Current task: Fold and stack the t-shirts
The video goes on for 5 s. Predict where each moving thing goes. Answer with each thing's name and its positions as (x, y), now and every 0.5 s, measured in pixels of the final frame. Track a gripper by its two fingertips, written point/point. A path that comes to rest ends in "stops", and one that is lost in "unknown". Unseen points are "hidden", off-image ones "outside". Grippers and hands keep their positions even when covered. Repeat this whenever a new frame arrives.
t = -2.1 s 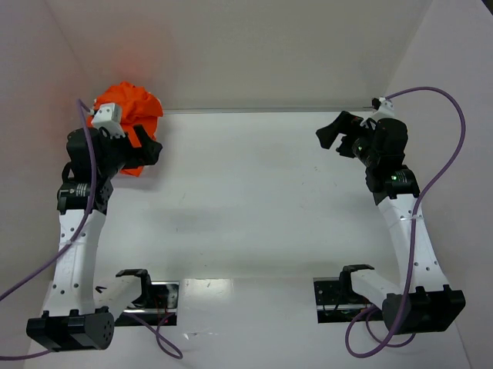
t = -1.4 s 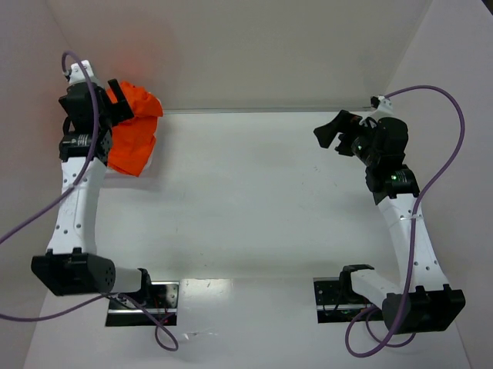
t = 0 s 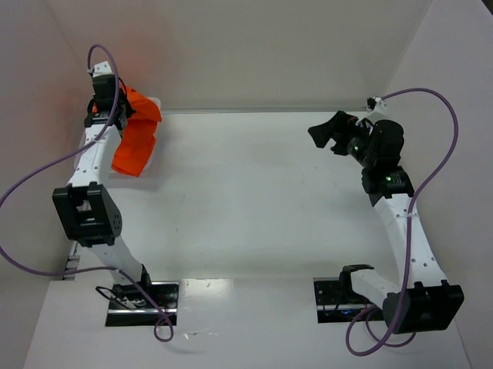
orange t-shirt: (129, 128) (174, 146) (204, 184) (203, 162) (215, 178) (221, 166) (231, 169) (252, 181) (297, 211) stops
robot's left gripper: (123, 107)/(123, 107) (135, 69)/(135, 69) (188, 111)/(188, 111) (201, 117)/(201, 117) (199, 120)/(199, 120) (190, 123)/(190, 123) (188, 118)/(188, 118) (189, 125)/(190, 125) (188, 147)/(210, 157) (232, 186)/(249, 197) (241, 200)/(254, 208)
robot's right gripper: (310, 129)/(330, 133) (283, 131)/(300, 126) (258, 150)/(271, 138) (222, 174)/(238, 165) (219, 152)/(230, 147) (247, 123)/(247, 123) (260, 132)/(260, 132) (291, 141)/(291, 141) (316, 163)/(316, 163) (320, 165)/(320, 165) (323, 165)/(323, 165)

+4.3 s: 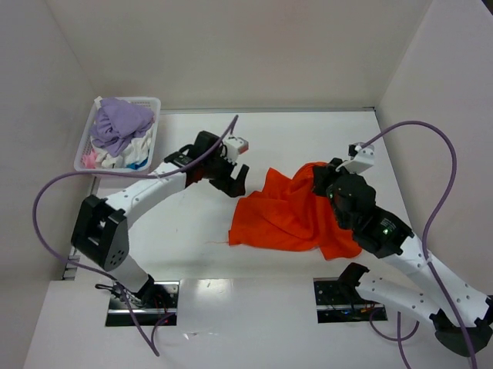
orange t-shirt: (297, 213) (297, 213) (297, 213) (297, 213) (281, 190) (273, 180) (267, 175) (260, 174) (251, 191) (256, 183) (259, 179)
robot's left gripper: (226, 180)/(244, 192) (239, 197)/(254, 207) (240, 199)/(254, 208) (244, 203)/(250, 206) (235, 169)/(235, 169) (148, 101)/(148, 101) (142, 134)/(142, 134) (159, 153)/(159, 153) (167, 165)/(167, 165) (167, 159)/(167, 159) (171, 157)/(175, 156)
robot's right gripper: (316, 166)/(316, 166) (323, 165)/(323, 165) (323, 165)/(323, 165) (324, 165)/(324, 165) (332, 161)/(332, 161) (354, 141)/(354, 141) (380, 136)/(380, 136) (355, 146)/(355, 146) (333, 169)/(333, 169) (345, 157)/(345, 157) (343, 149)/(348, 151)

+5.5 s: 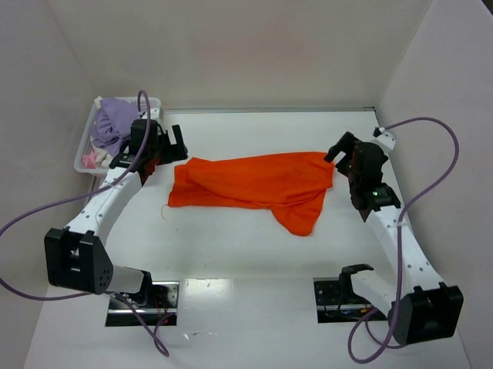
robot's left gripper: (161, 154)/(186, 150) (163, 163)/(187, 159) (164, 163)/(188, 159) (164, 164)/(188, 159) (164, 165)/(188, 161) (167, 182)/(189, 174) (163, 197)/(185, 186) (164, 204)/(184, 194) (170, 201)/(179, 196) (174, 199)/(174, 199) (162, 189)/(162, 189)
robot's right gripper: (332, 149)/(354, 163) (318, 197)/(333, 211) (312, 207)/(326, 220) (308, 223)/(316, 229) (311, 216)/(311, 216) (311, 197)/(311, 197) (314, 206)/(314, 206) stops

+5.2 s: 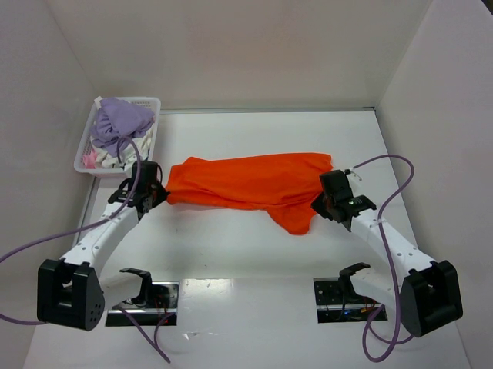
orange t-shirt: (254, 185) (254, 186) (254, 186) (254, 186) (254, 186) (254, 186) (251, 179) (240, 168) (242, 169) (248, 177) (252, 189)
robot's left gripper: (162, 194)/(162, 194) (167, 202)/(167, 202) (168, 200)/(168, 200) (168, 200)/(168, 200) (169, 201)/(169, 201) (169, 201)/(169, 201) (167, 187)/(167, 187) (143, 148)/(143, 148) (97, 129)/(97, 129) (81, 138)/(81, 138) (115, 139)/(115, 139)
robot's right gripper: (315, 206)/(315, 206) (305, 208)/(320, 220) (302, 211)/(321, 226) (309, 212)/(324, 224) (310, 208)/(321, 217) (312, 209)/(314, 211) (314, 180)/(314, 180) (331, 147)/(331, 147) (381, 108)/(381, 108) (401, 128)/(401, 128) (399, 154)/(399, 154)

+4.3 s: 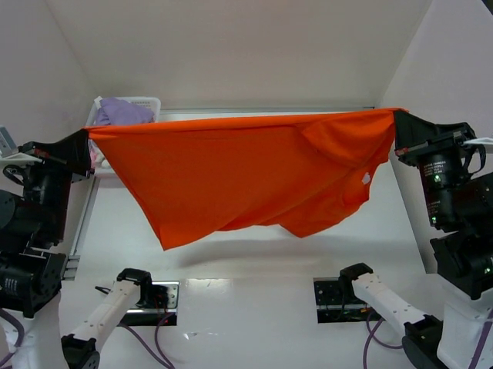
orange t-shirt: (246, 171) (250, 184) (254, 196) (260, 174) (274, 145) (329, 214) (340, 242) (338, 241) stops
robot's left gripper: (84, 127)/(84, 127) (91, 145)/(91, 145) (138, 144)/(138, 144) (142, 122)/(142, 122) (111, 119)/(111, 119) (84, 128)/(84, 128) (178, 156)/(183, 157) (228, 190)/(240, 202) (269, 215)/(282, 230) (279, 226)/(296, 238) (283, 242)/(299, 254)
robot's right gripper: (398, 108)/(398, 108) (413, 157)/(413, 157) (368, 142)/(368, 142) (366, 115)/(366, 115) (430, 119)/(430, 119) (486, 159)/(486, 159) (370, 161)/(370, 161) (365, 156)/(365, 156) (359, 151)/(359, 151) stops

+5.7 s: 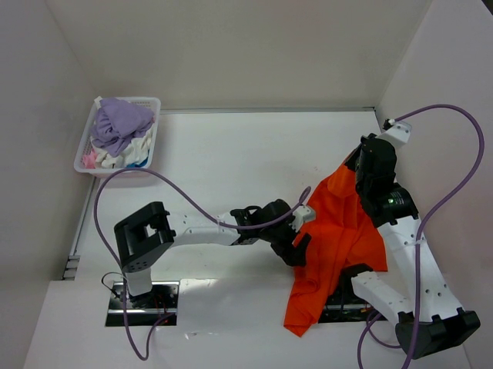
orange t-shirt: (336, 240) (336, 240) (336, 241) (336, 241) (336, 241) (336, 241) (336, 241) (336, 240) (330, 234) (308, 204) (285, 169)
robot's left gripper: (292, 249)/(305, 264) (288, 250)/(301, 264) (283, 260)/(296, 274) (289, 261)/(301, 274) (291, 264)/(302, 275) (290, 266)/(299, 275) (293, 263)/(304, 274) (297, 273)/(297, 274) (291, 245)/(291, 245) (240, 166)/(240, 166) (183, 116)/(183, 116)
robot's right gripper: (358, 149)/(358, 149) (359, 149)/(359, 149) (358, 151)/(358, 151) (358, 152)/(358, 152) (361, 151)/(361, 151) (362, 151)/(362, 151) (362, 151)/(362, 151) (363, 150)/(363, 150) (363, 149)/(363, 149) (370, 128)/(370, 128) (387, 107)/(387, 107)

